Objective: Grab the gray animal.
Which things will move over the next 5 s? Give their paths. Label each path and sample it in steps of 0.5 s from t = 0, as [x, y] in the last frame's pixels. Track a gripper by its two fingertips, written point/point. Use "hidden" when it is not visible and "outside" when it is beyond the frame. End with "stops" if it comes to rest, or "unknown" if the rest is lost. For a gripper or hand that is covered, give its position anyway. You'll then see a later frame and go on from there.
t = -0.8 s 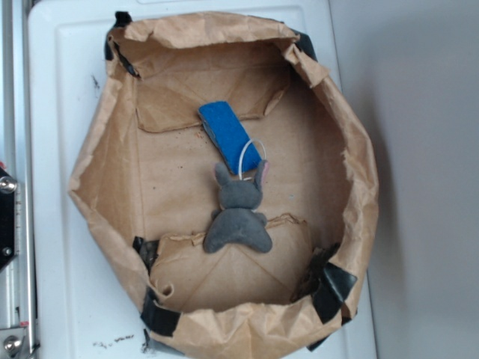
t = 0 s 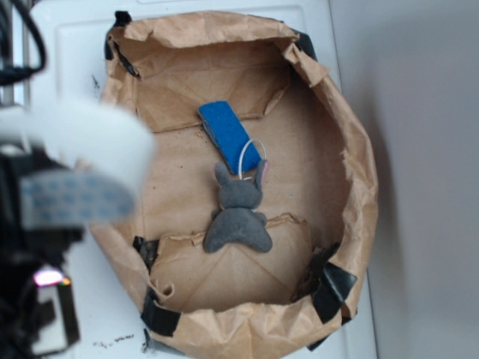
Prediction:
black robot gripper: outside [191, 243]/[258, 273] [193, 236]/[266, 253] [181, 189]/[253, 185] [182, 175]/[254, 157] [203, 206]/[275, 193] [214, 210]/[269, 201] [219, 206]/[257, 199] [220, 194]/[252, 184] [221, 188]/[256, 174] [223, 188]/[260, 174]

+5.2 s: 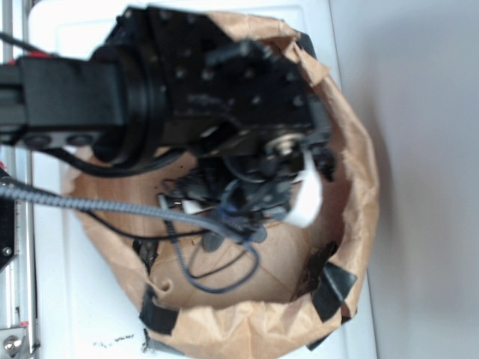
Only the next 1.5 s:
gray plush bunny: [233, 205] [231, 208] [222, 210] [192, 194]
black robot gripper: [215, 194]/[256, 183] [213, 200]/[245, 195] [204, 204]/[233, 200] [168, 191]/[197, 179]

